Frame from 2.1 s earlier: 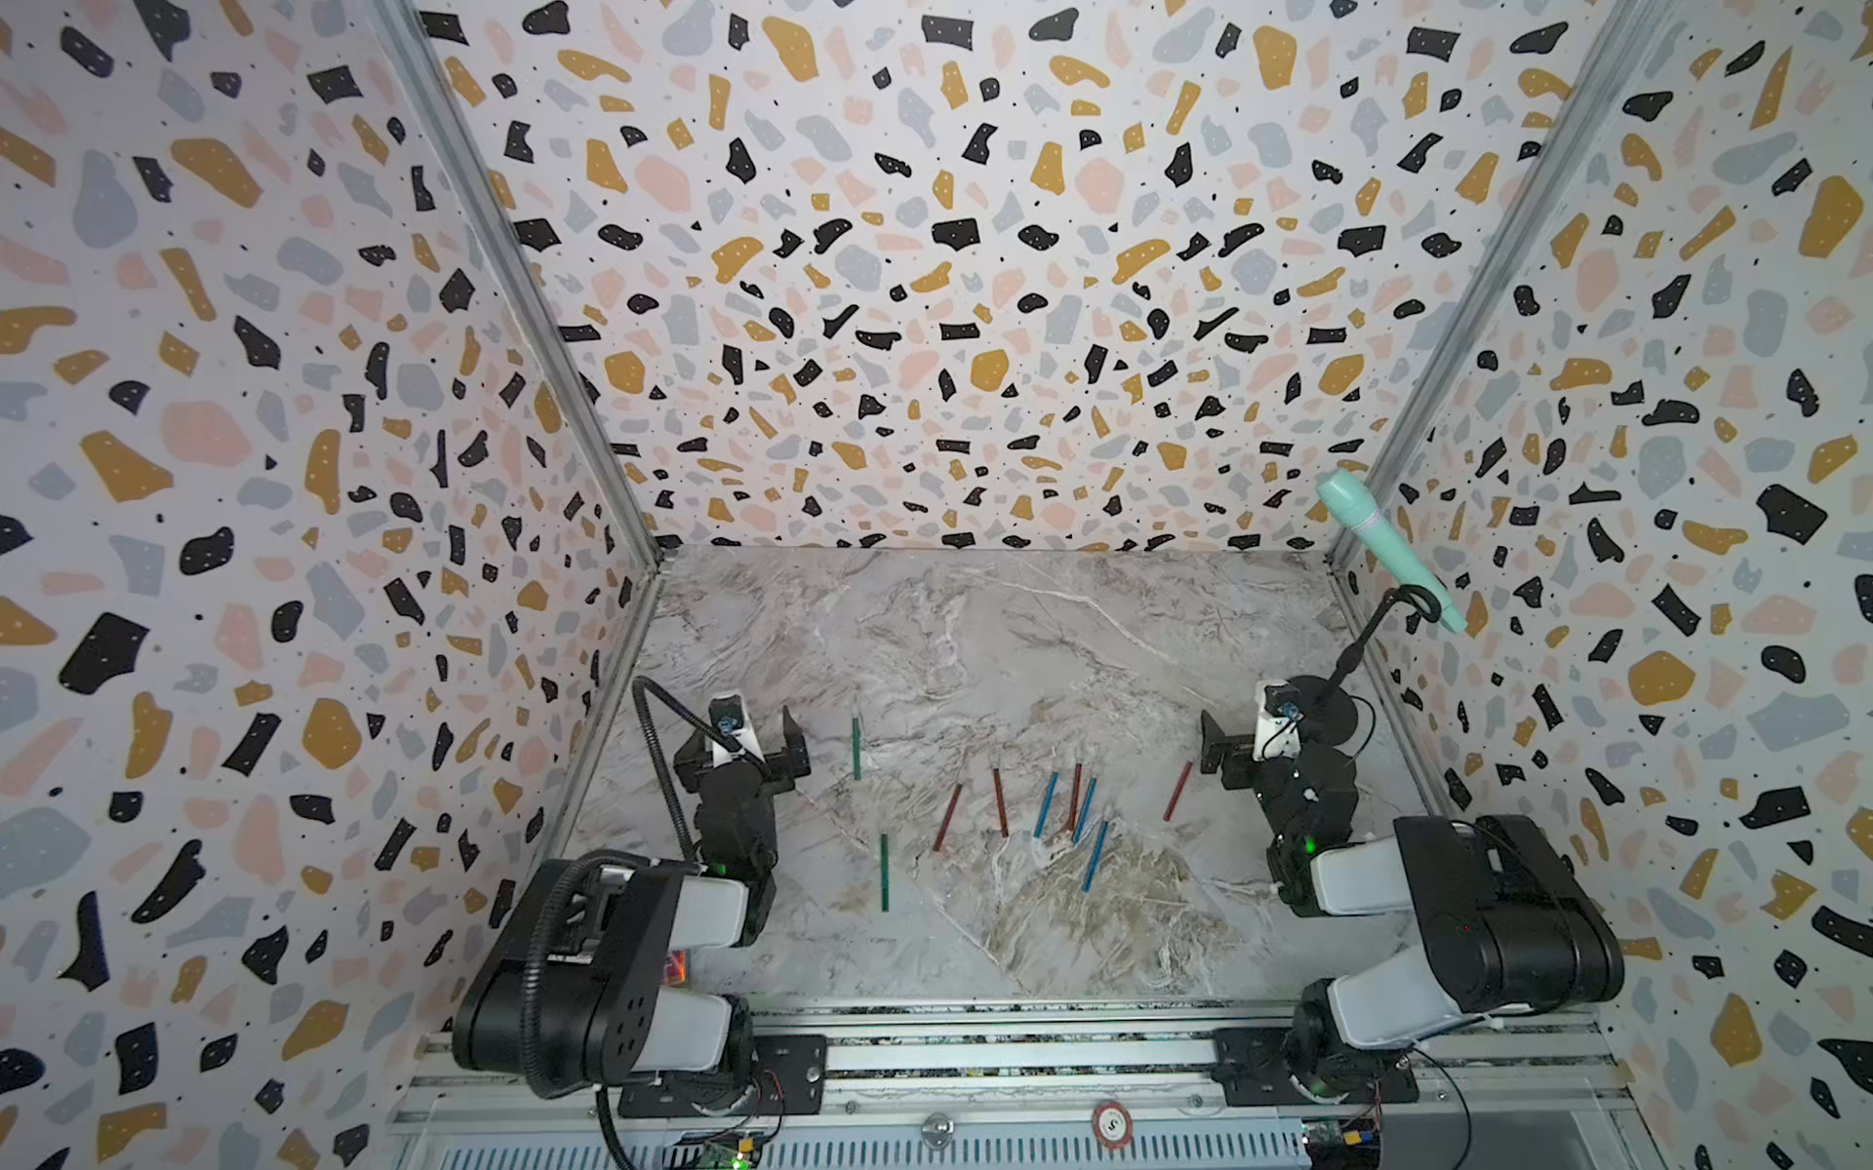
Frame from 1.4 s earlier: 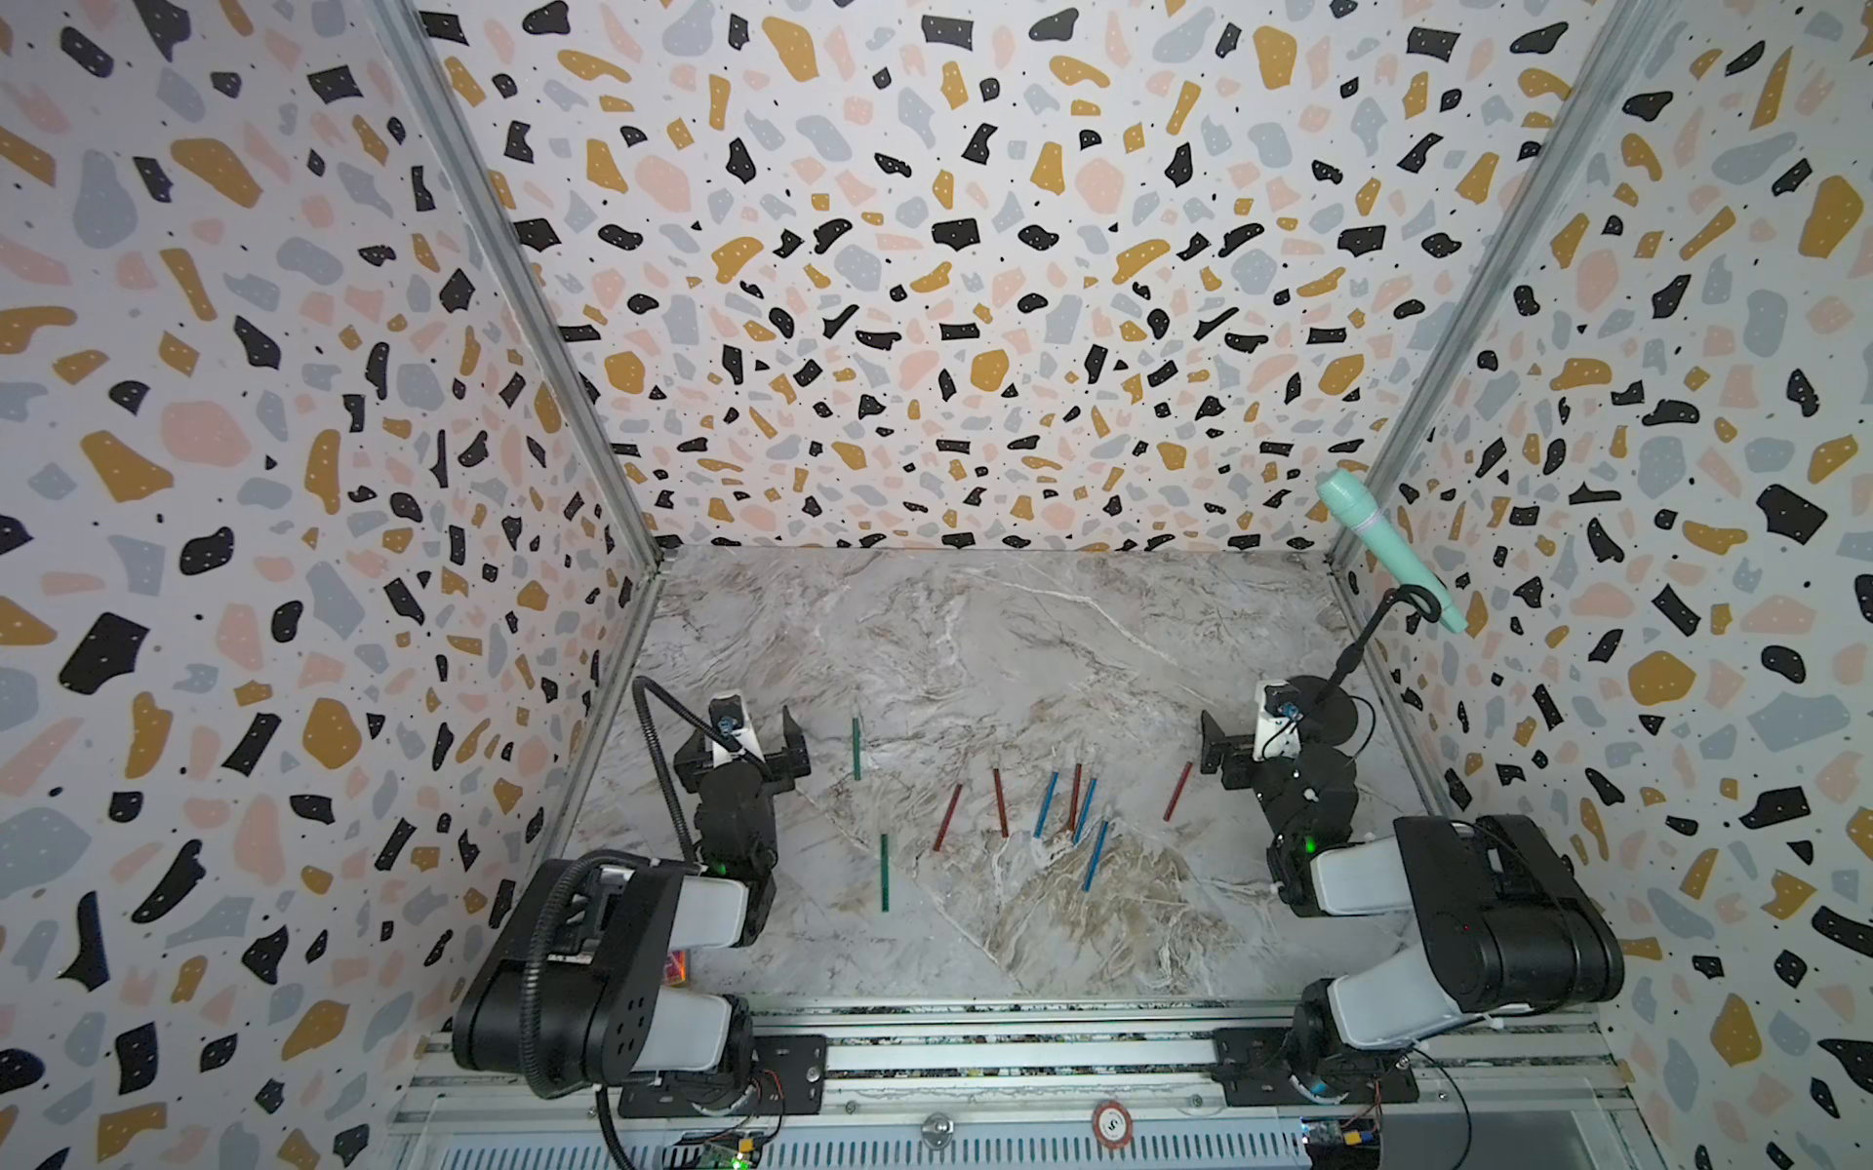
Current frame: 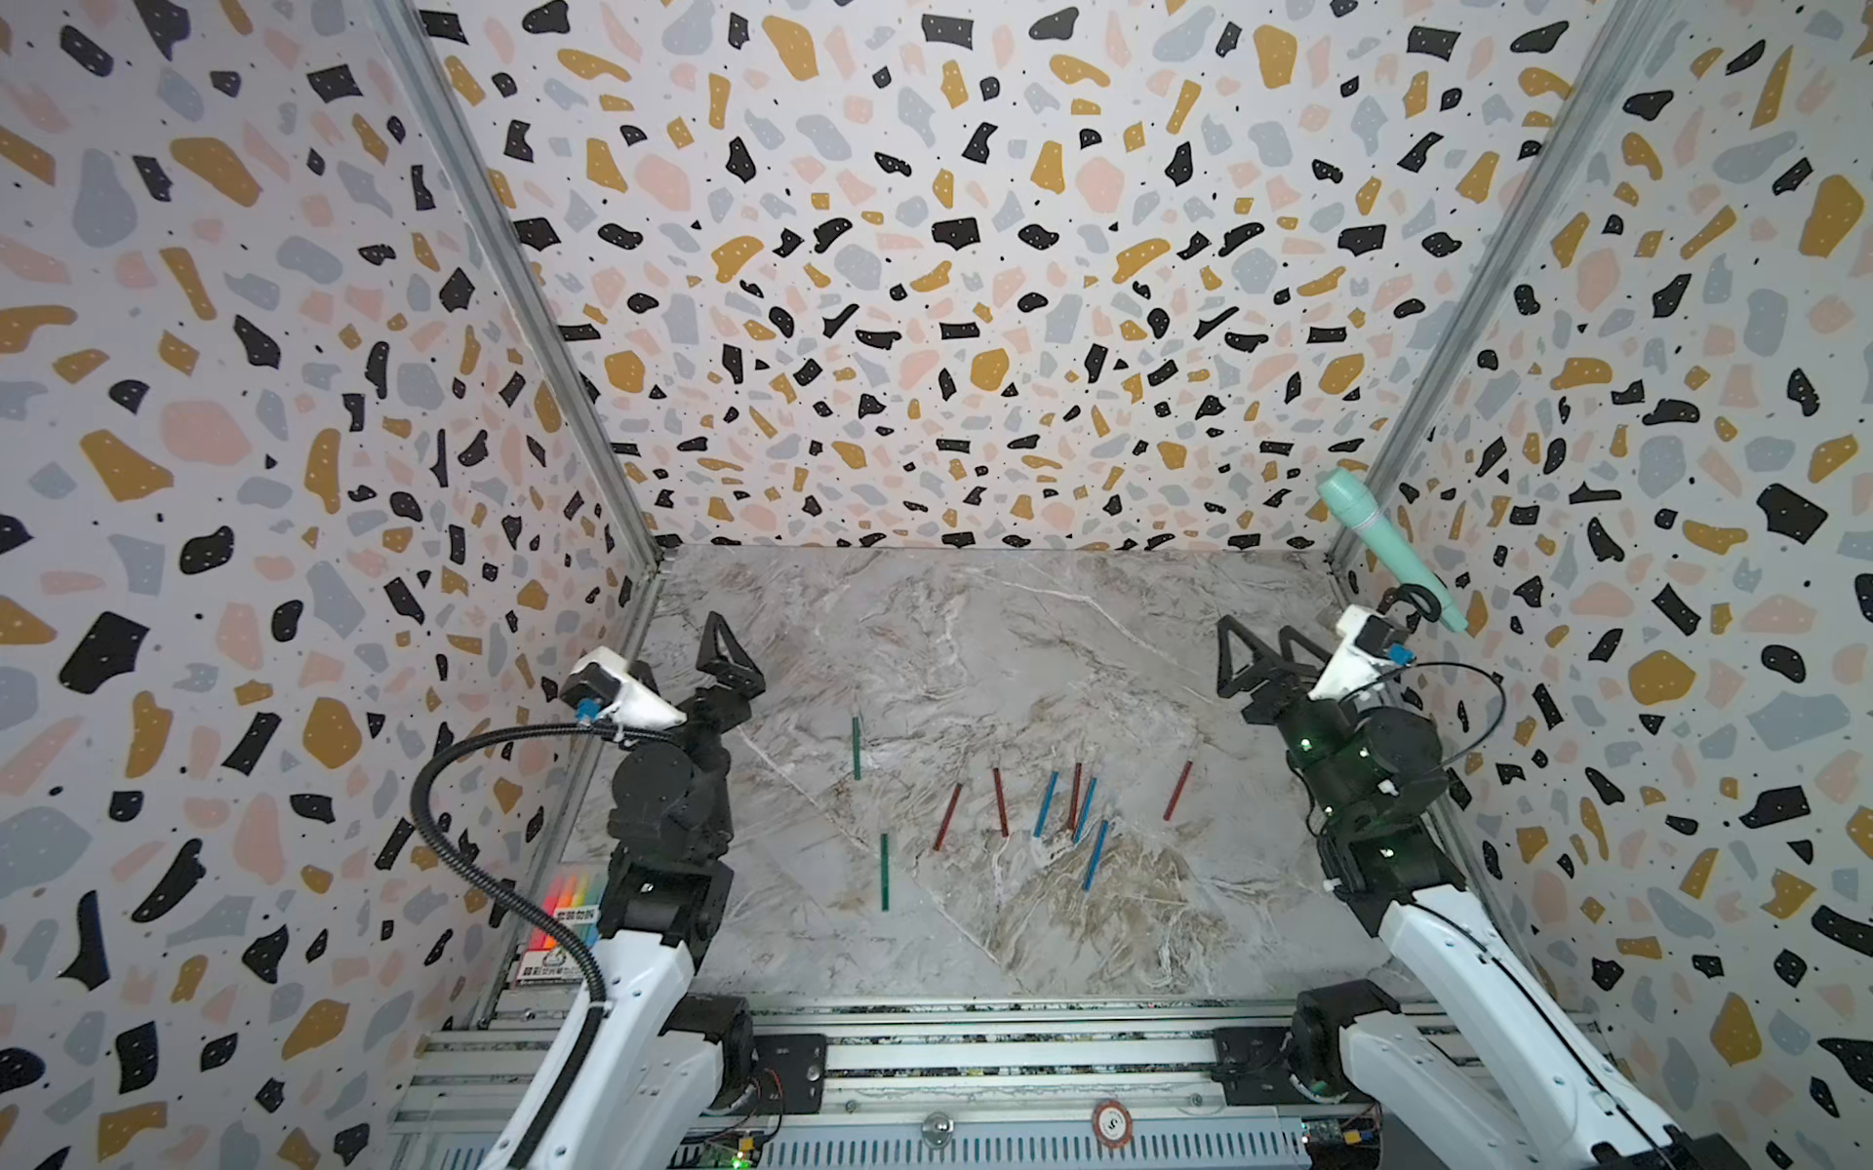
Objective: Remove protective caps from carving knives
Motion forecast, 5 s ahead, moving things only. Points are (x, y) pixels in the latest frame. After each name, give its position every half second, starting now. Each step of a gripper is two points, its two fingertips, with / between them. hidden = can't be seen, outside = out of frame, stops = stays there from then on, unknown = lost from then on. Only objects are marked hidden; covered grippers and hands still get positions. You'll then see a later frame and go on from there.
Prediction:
robot's left gripper: (644, 662)/(715, 620) (679, 726)/(740, 671) (716, 734)/(778, 686) (774, 713)/(844, 689) (796, 753)/(865, 741) (816, 767)/(866, 760) (842, 756)/(865, 753) (850, 755)/(862, 754) (854, 752)/(856, 751) (842, 766)/(843, 766) (850, 793)/(852, 793)
robot's right gripper: (1239, 624)/(1292, 633) (1156, 701)/(1219, 691) (1181, 730)/(1251, 724) (1106, 798)/(1176, 779) (1057, 849)/(1130, 816) (1058, 847)/(1131, 814) (1058, 848)/(1130, 815) (1060, 846)/(1132, 814) (1058, 848)/(1130, 816) (1051, 848)/(1121, 815) (1026, 816)/(1082, 802)

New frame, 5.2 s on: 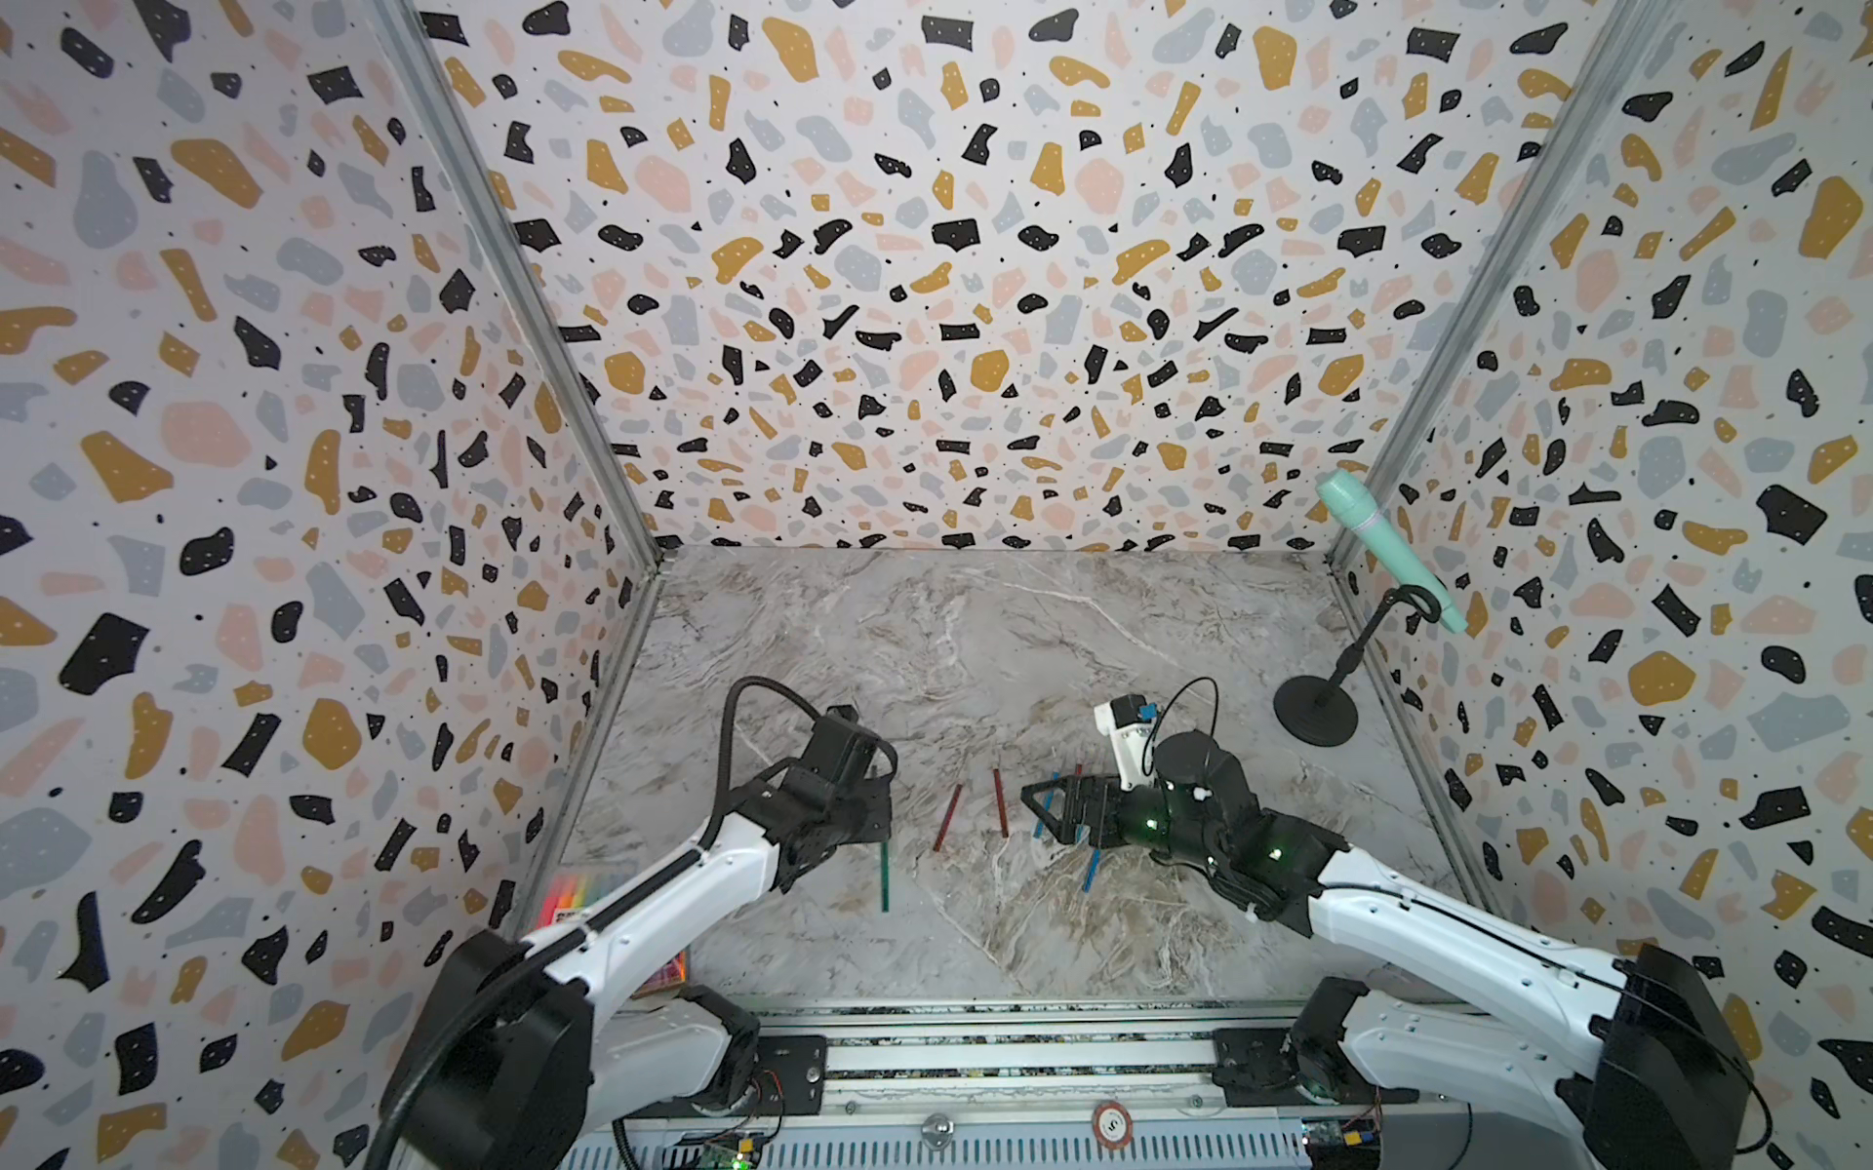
robot's left gripper: (869, 807)/(871, 807) (919, 812)/(921, 812) (936, 820)/(938, 820) (944, 829)/(946, 829) (945, 829)/(947, 829) (943, 829)/(944, 830) (930, 824)/(961, 828) (948, 822)/(967, 824) (956, 831)/(961, 832) stops
robot's right gripper: (1024, 791)/(1070, 789) (973, 748)/(1000, 747) (925, 768)/(959, 758) (927, 761)/(947, 754) (934, 756)/(941, 754) stops

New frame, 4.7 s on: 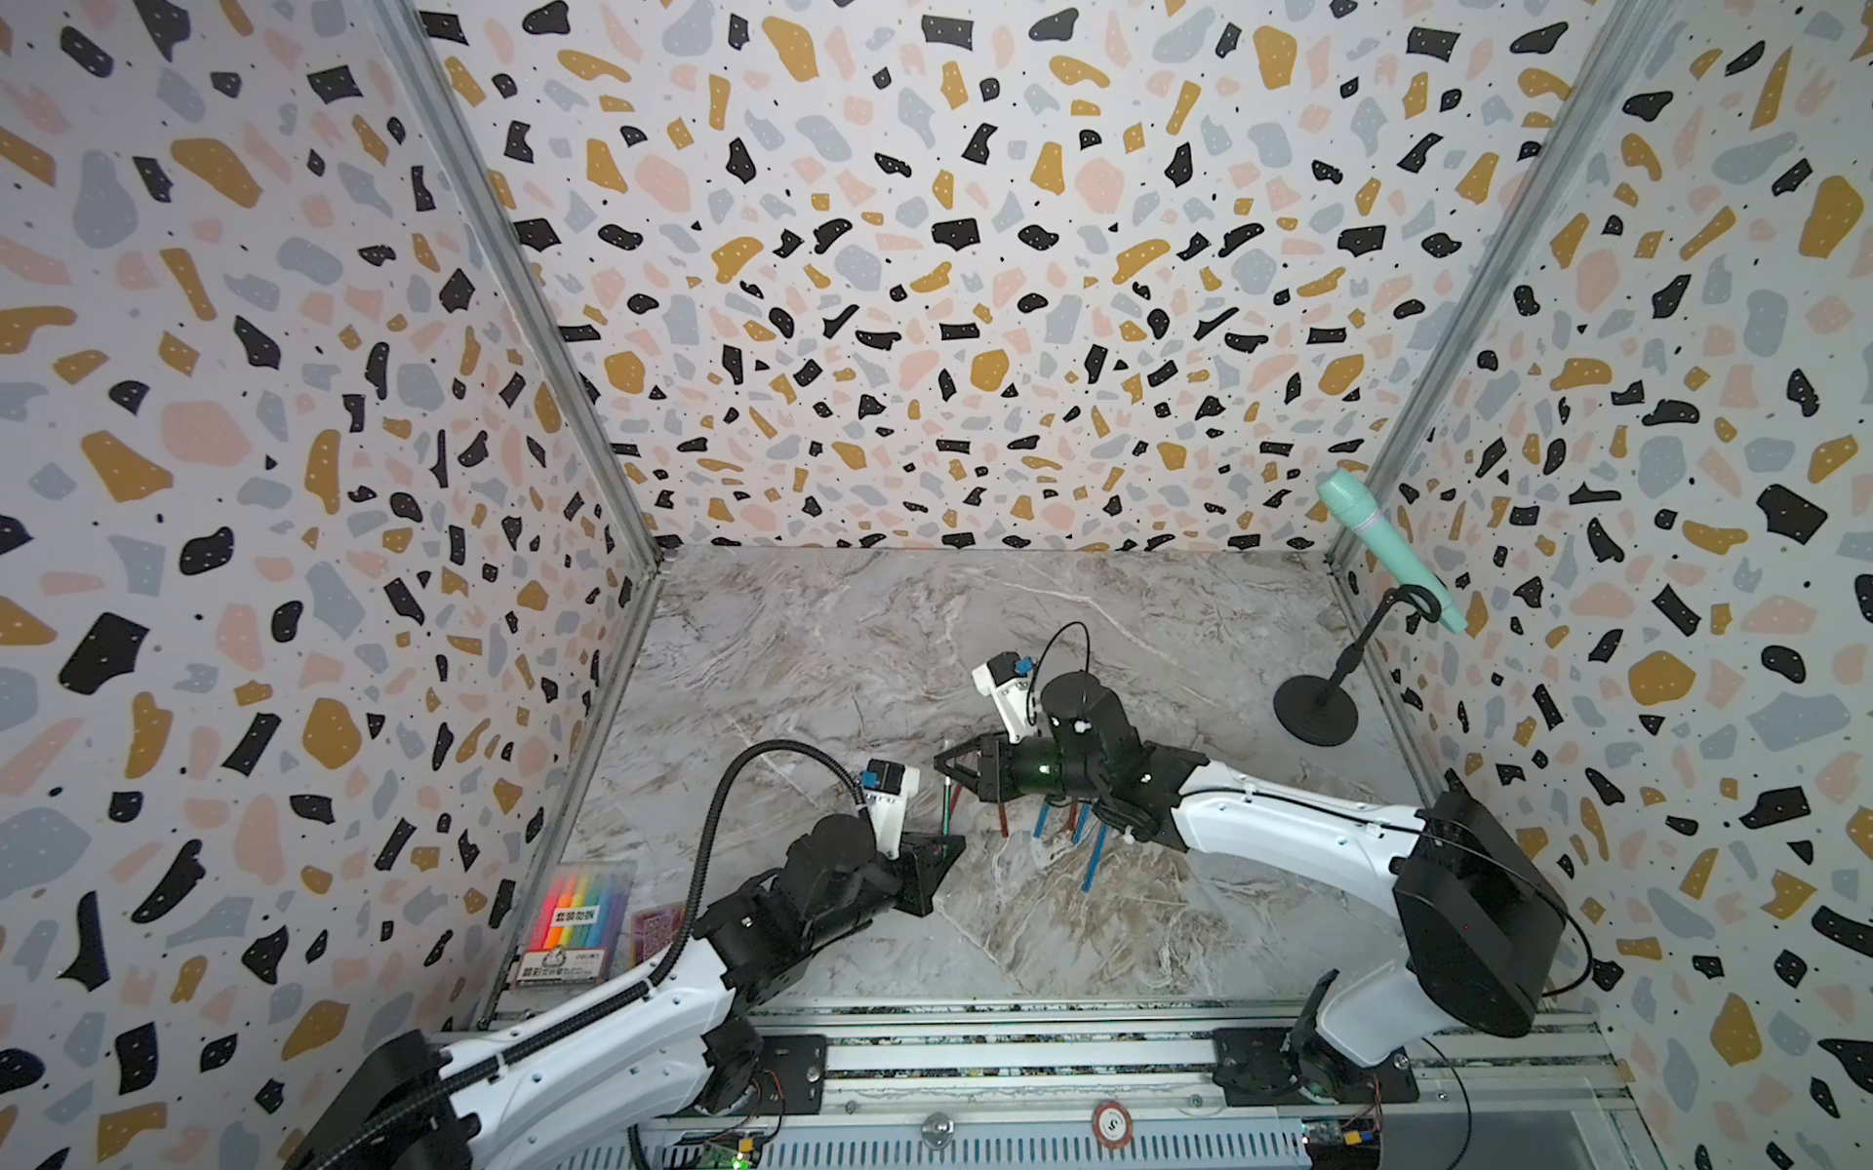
green carving knife: (948, 813) (949, 808) (946, 815) (932, 837) (939, 758) hidden hidden hidden hidden hidden hidden
robot's left gripper: (953, 841)/(956, 841) (961, 837)/(965, 838) (966, 835)/(970, 835) (935, 885)/(939, 885) (920, 781)/(924, 781) (865, 739)/(869, 739) (837, 758)/(841, 759) (840, 760)/(844, 761) (850, 765)/(858, 766) stops
robot's right gripper: (938, 753)/(943, 753) (939, 746)/(945, 745) (944, 729)/(949, 729) (999, 620)/(1005, 620) (1129, 653)/(1135, 655) (1128, 671)/(1135, 672) (1103, 686)/(1110, 687) (1100, 689)/(1106, 690) stops

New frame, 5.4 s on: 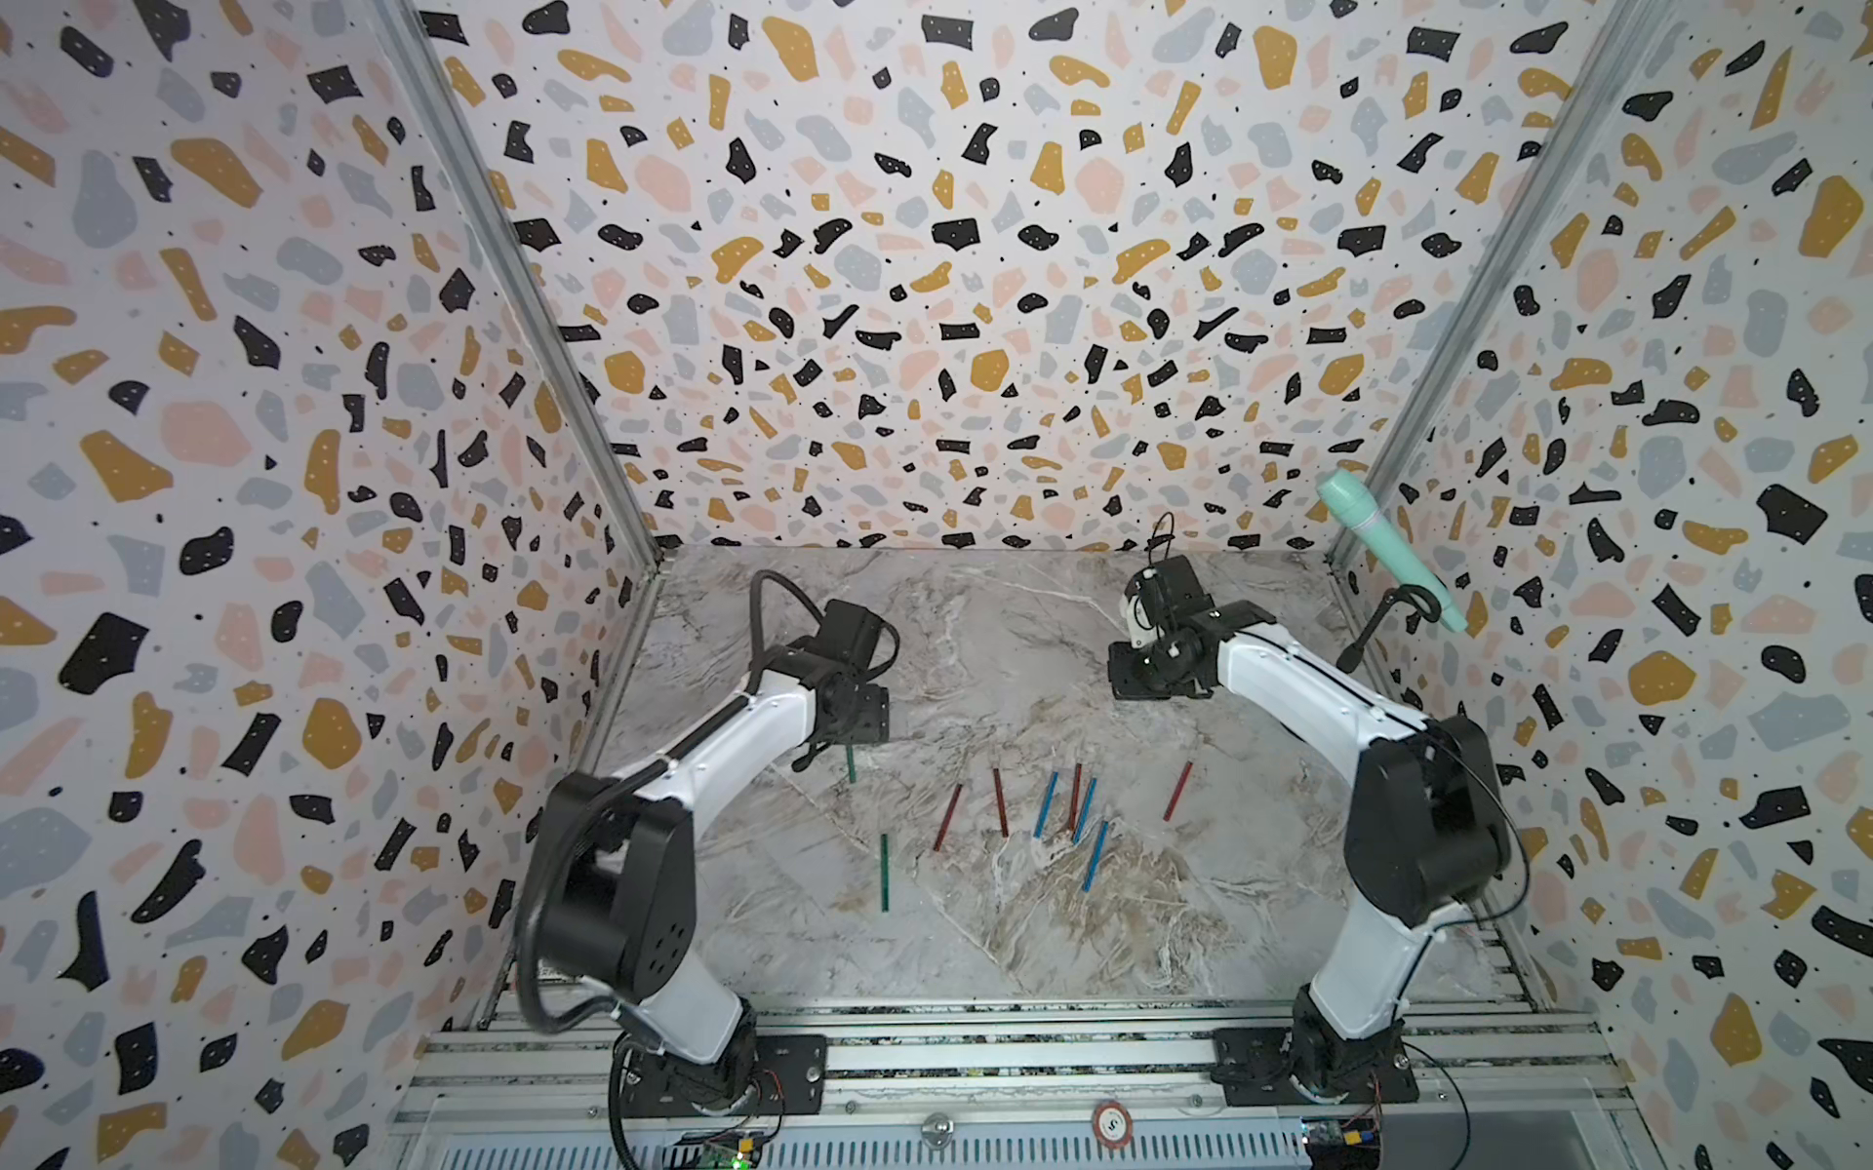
robot's left gripper: (815, 727)/(873, 726) (759, 730)/(841, 717) (755, 747)/(836, 734) (763, 749)/(844, 737) (780, 773)/(858, 761) (809, 867)/(881, 843) (839, 886)/(896, 867) (862, 873)/(901, 865) (874, 874)/(892, 872) (898, 849)/(901, 849) (877, 884)/(879, 884)
robot's right gripper: (1111, 680)/(1118, 680) (1120, 704)/(1127, 704) (1109, 706)/(1139, 703) (1107, 700)/(1143, 697) (1091, 653)/(1142, 651) (1068, 735)/(1127, 724) (1081, 775)/(1137, 763) (1082, 789)/(1139, 775) (1082, 794)/(1139, 779) (1081, 800)/(1137, 784) (1061, 801)/(1116, 784)

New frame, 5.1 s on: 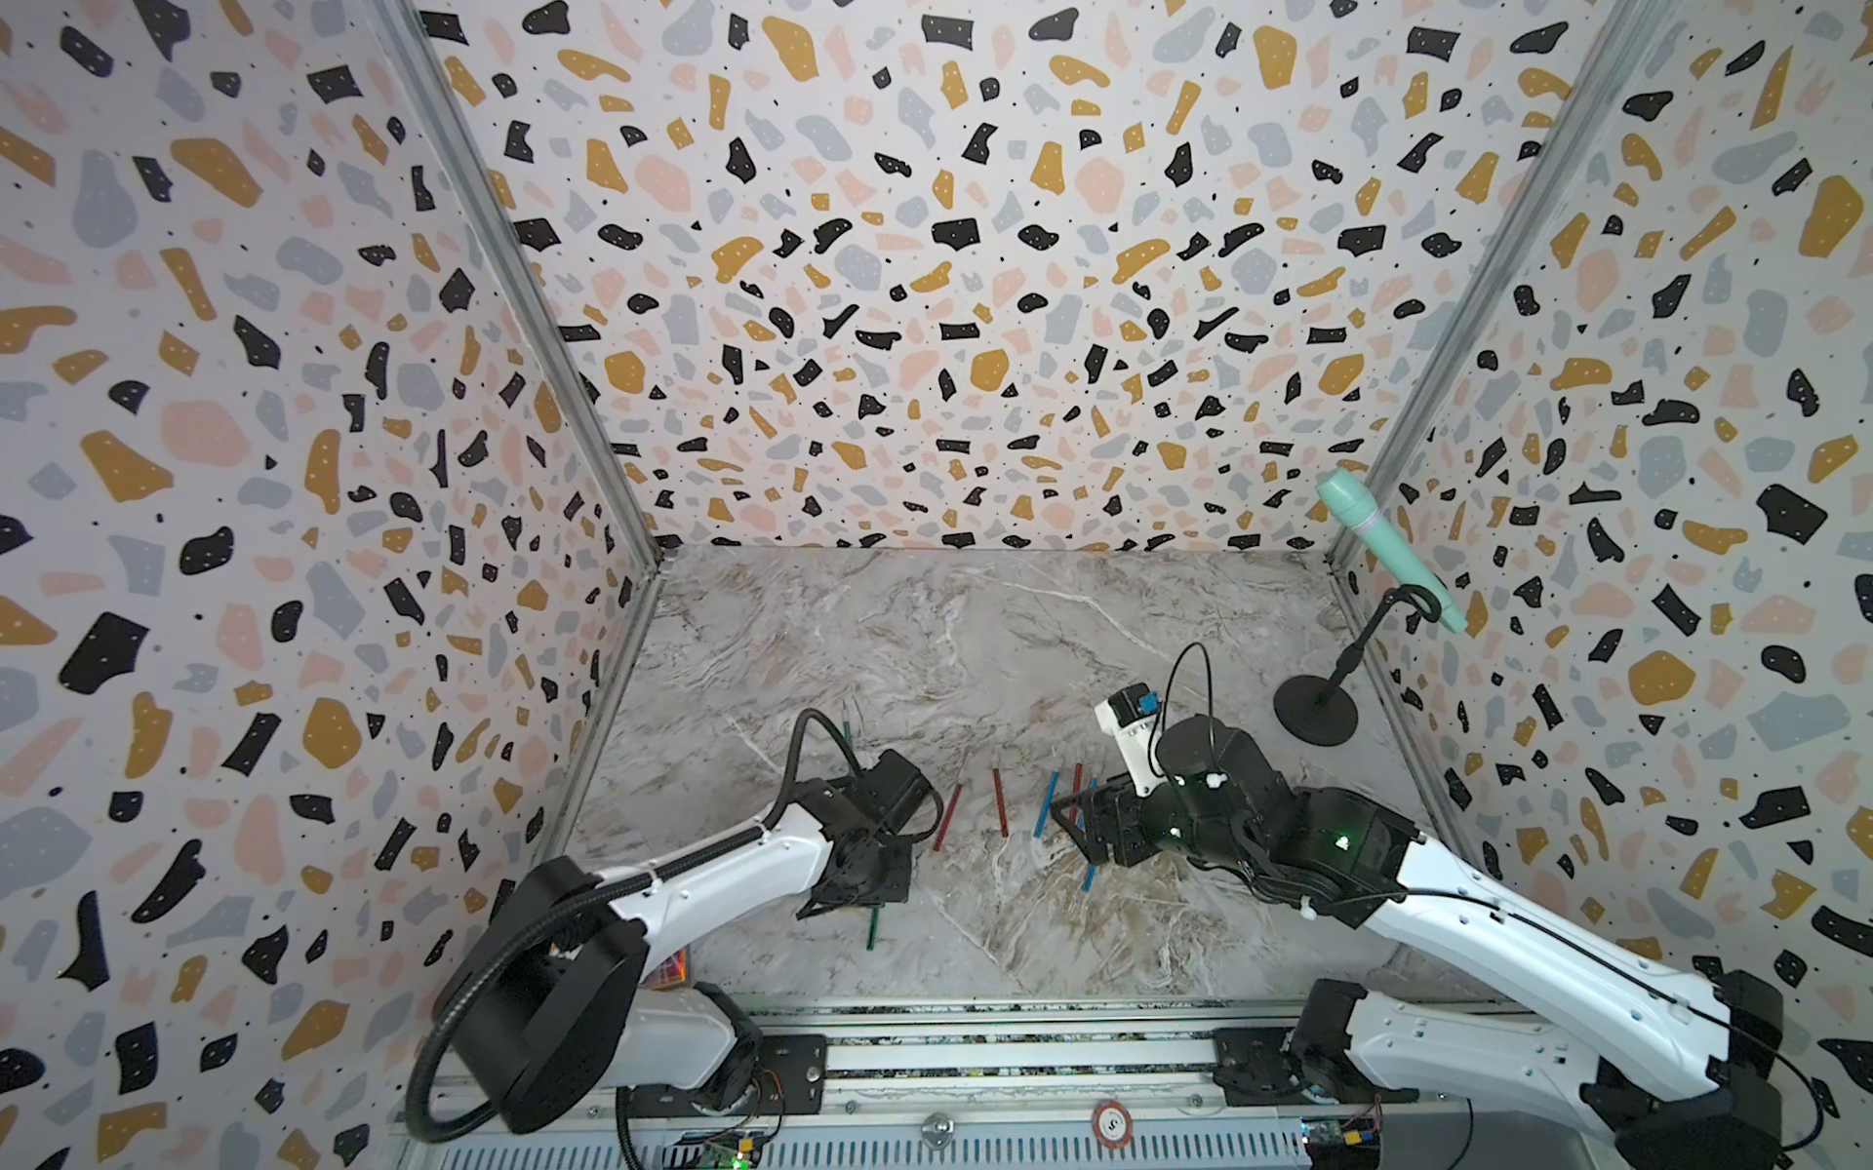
green carving knife: (875, 910) (906, 895) (927, 886) (931, 886) (934, 886) (934, 883) (937, 880) (939, 877) (946, 871) (951, 866) (949, 907)
robot's left gripper: (875, 890)/(878, 890) (913, 862)/(916, 862) (937, 863)/(939, 863) (937, 862)/(939, 863) (938, 861)/(940, 861) (936, 864)/(938, 864) (935, 865)/(936, 865) (942, 859)/(944, 860) (947, 854)/(949, 855) (954, 848)/(955, 848) (955, 876)/(957, 876)
robot's right gripper: (1048, 804)/(1100, 787) (987, 806)/(1027, 799) (934, 820)/(964, 815) (920, 819)/(947, 816) (925, 816)/(941, 815) (925, 817)/(933, 816) (925, 816)/(930, 816) (933, 806)/(939, 806) (939, 799)/(944, 799) (945, 790)/(950, 791) (950, 751)/(955, 752)

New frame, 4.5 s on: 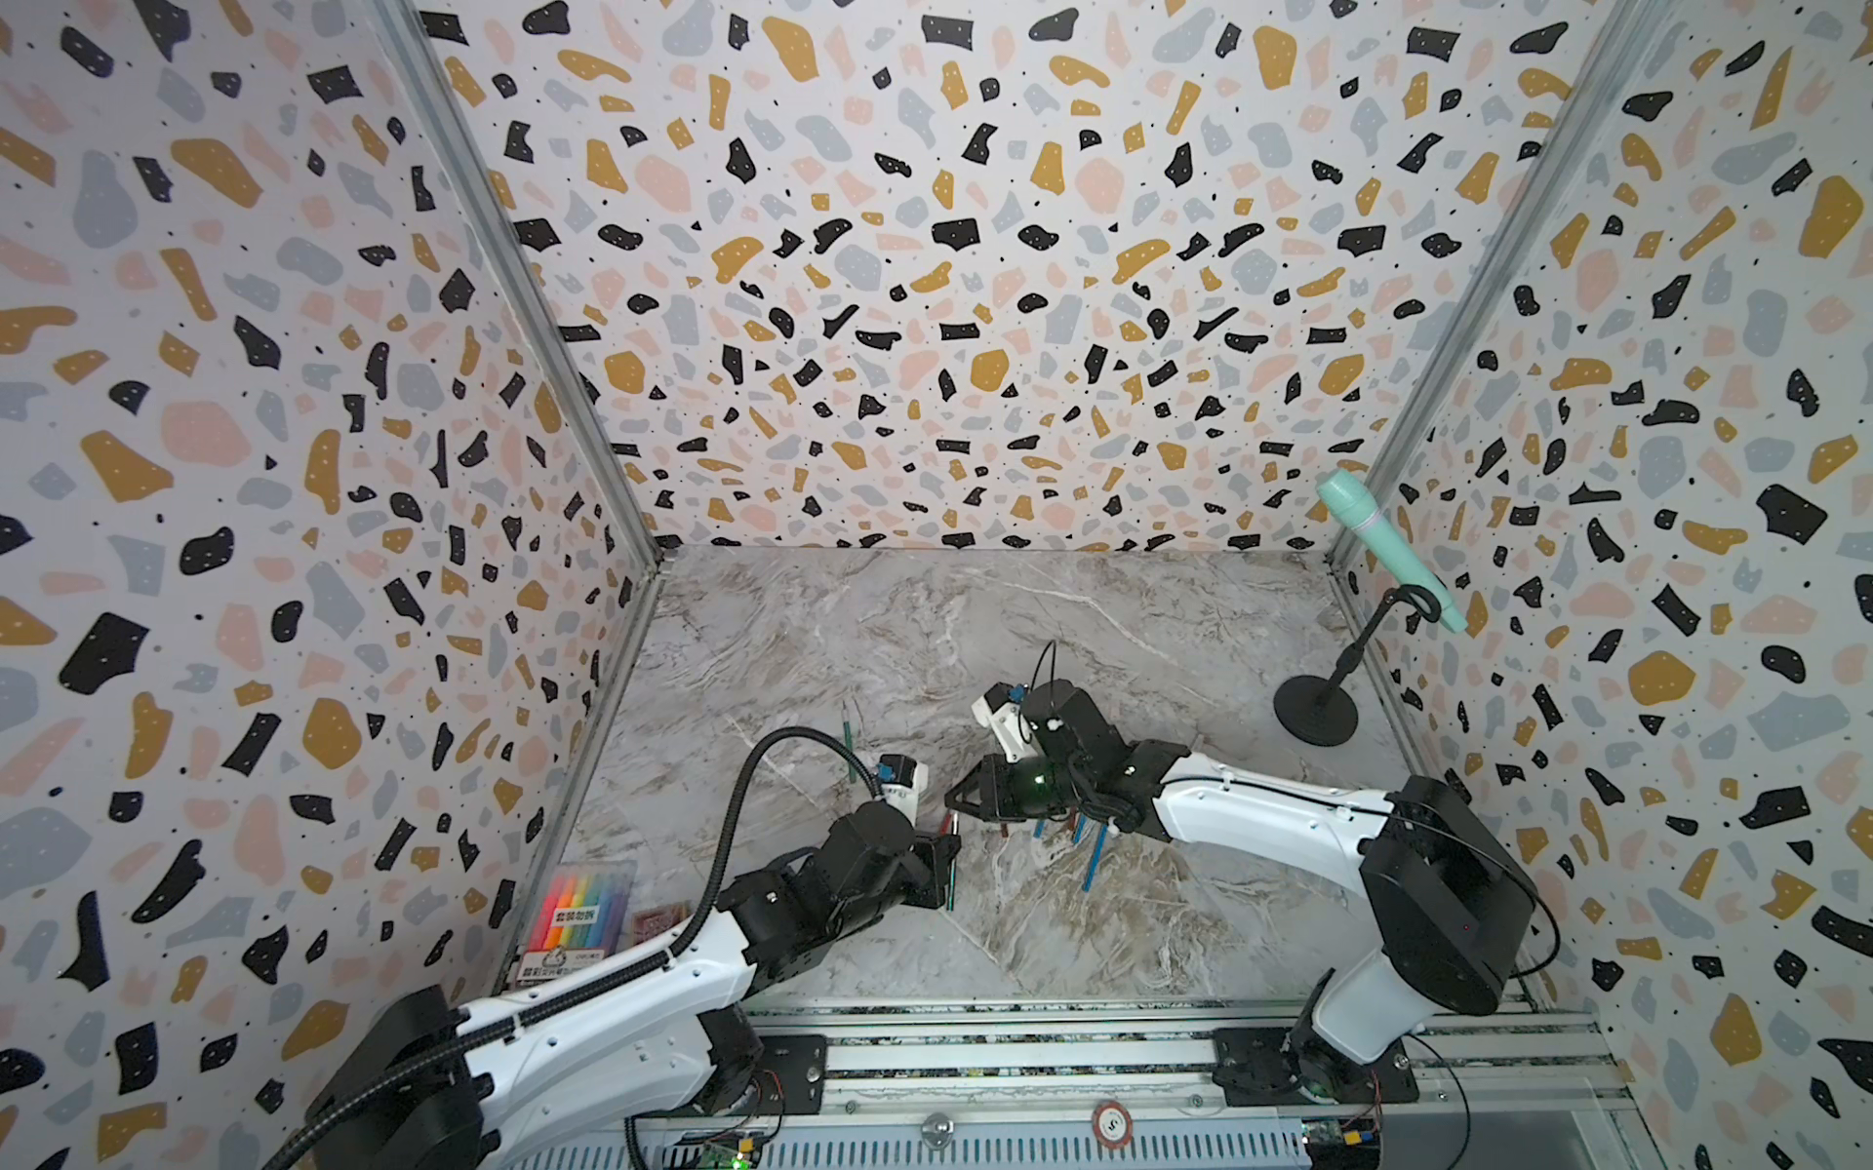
green carving knife: (951, 863) (949, 904) (942, 913) (948, 846) (934, 796) (911, 765) (898, 757) (884, 750) stops
robot's left gripper: (953, 848)/(955, 848) (957, 867)/(958, 867) (942, 903)/(944, 904) (948, 860)/(950, 861) (937, 794)/(939, 794) (905, 740)/(907, 740) (888, 733)/(890, 732) (877, 729)/(879, 729) stops
robot's right gripper: (945, 791)/(950, 791) (950, 764)/(955, 764) (957, 701)/(962, 701) (1012, 694)/(1017, 694) (1077, 704)/(1082, 704) (1106, 752)/(1112, 752) (1124, 793)/(1130, 792) (1122, 811)/(1128, 811) (1116, 821)/(1122, 820) stops

